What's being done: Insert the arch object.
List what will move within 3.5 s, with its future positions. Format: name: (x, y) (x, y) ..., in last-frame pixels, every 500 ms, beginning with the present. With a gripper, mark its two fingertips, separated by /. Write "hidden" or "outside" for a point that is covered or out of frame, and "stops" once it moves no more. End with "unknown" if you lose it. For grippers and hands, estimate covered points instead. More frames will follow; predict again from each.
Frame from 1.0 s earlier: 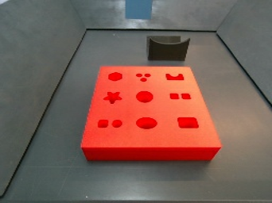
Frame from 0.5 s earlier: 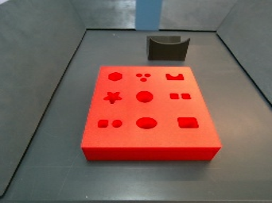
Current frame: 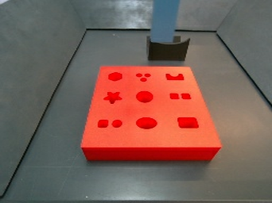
blue arch block: (165, 14) (178, 19) (188, 25) (191, 34) (187, 46) (183, 55) (180, 63) (178, 71)
gripper: outside (190, 7)/(168, 8) (199, 17)/(178, 18) (203, 26)/(184, 26) (195, 44)/(177, 44) (191, 48)/(174, 48) (189, 53)/(172, 53) (185, 66)/(169, 66)

